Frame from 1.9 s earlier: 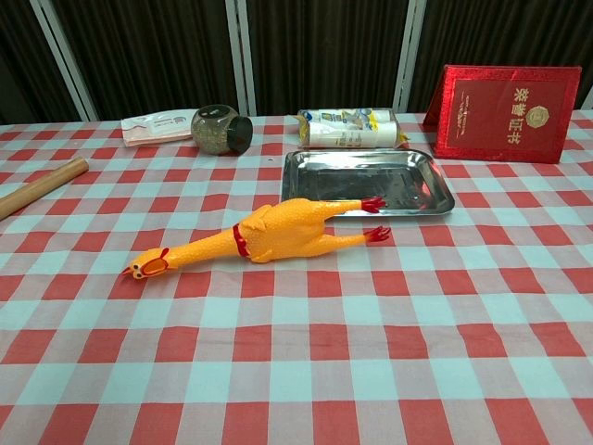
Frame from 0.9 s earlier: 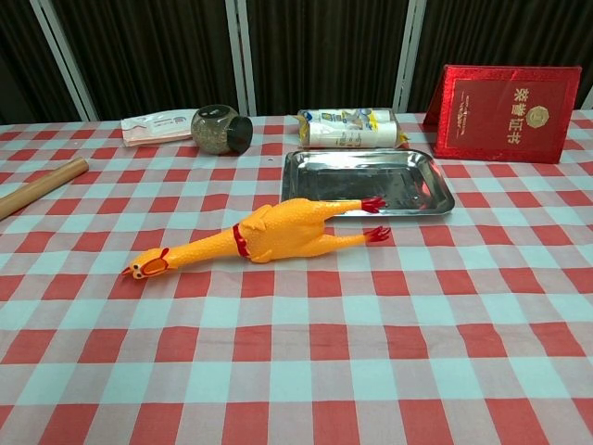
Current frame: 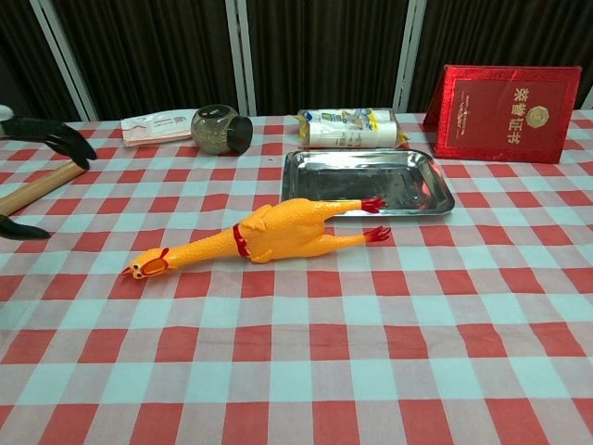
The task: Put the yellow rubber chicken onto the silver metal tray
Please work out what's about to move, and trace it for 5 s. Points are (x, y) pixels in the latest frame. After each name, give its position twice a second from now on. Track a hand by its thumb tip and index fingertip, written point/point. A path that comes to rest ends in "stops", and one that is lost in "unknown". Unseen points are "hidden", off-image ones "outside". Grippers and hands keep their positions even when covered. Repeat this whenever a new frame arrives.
yellow rubber chicken: (265, 236) (265, 236) (265, 236) (266, 237) (267, 206) (292, 169) (349, 142) (412, 136) (461, 137) (479, 142) (479, 143)
left robot hand: (49, 235)/(89, 168) (173, 272)/(206, 212) (211, 272)/(231, 220) (224, 261)/(229, 235) (218, 215)/(226, 191) (235, 167)/(237, 138) (285, 137)/(284, 106) (345, 131)/(343, 100) (391, 134)/(385, 102) (407, 142)/(398, 108) (406, 147)/(396, 112)
right robot hand: outside outside outside outside outside outside (559, 171)/(498, 80) (531, 174)/(479, 80) (496, 178)/(457, 83) (484, 180)/(462, 98) (485, 177)/(476, 108)

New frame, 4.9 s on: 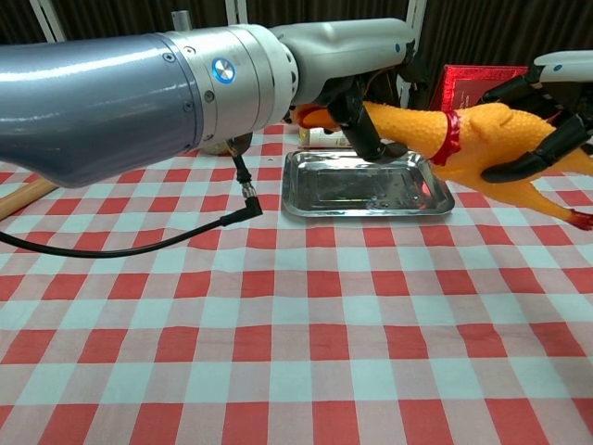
yellow rubber chicken: (479, 143) (477, 143) (478, 146) (484, 149) (486, 148) (482, 146) (486, 154) (489, 155) (491, 149) (487, 149) (445, 146)
left robot hand: (406, 148)/(397, 113) (405, 142)/(394, 110) (407, 141)/(394, 110) (411, 150)/(399, 118) (414, 154)/(401, 121) (411, 148)/(396, 115) (414, 153)/(399, 121) (419, 159)/(403, 126) (421, 155)/(404, 123) (417, 151)/(398, 119) (381, 150)/(369, 121)
right robot hand: (482, 175)/(474, 108) (499, 183)/(480, 108) (509, 189)/(483, 110) (507, 185)/(486, 113) (502, 177)/(490, 113) (513, 194)/(484, 111) (519, 200)/(481, 120) (512, 186)/(486, 120) (510, 176)/(496, 114) (532, 194)/(497, 110) outside

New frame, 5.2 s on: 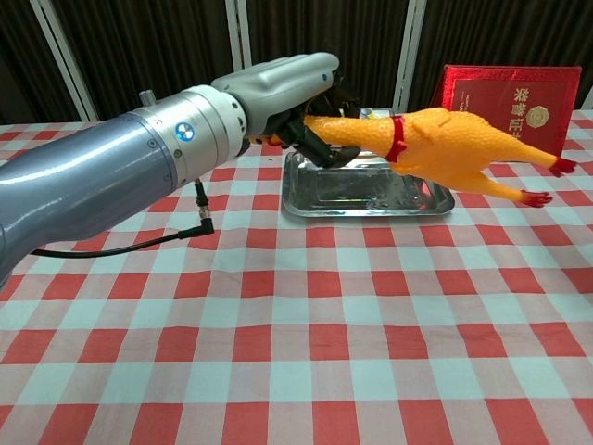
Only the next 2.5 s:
yellow rubber chicken: (419, 145) (359, 150) (352, 157) (366, 150) (377, 158) (372, 163)
left robot hand: (359, 150)/(353, 123) (313, 159)/(304, 138) (314, 169)/(302, 149) (329, 165)/(317, 146) (338, 169)/(327, 138) (323, 145)/(315, 86)

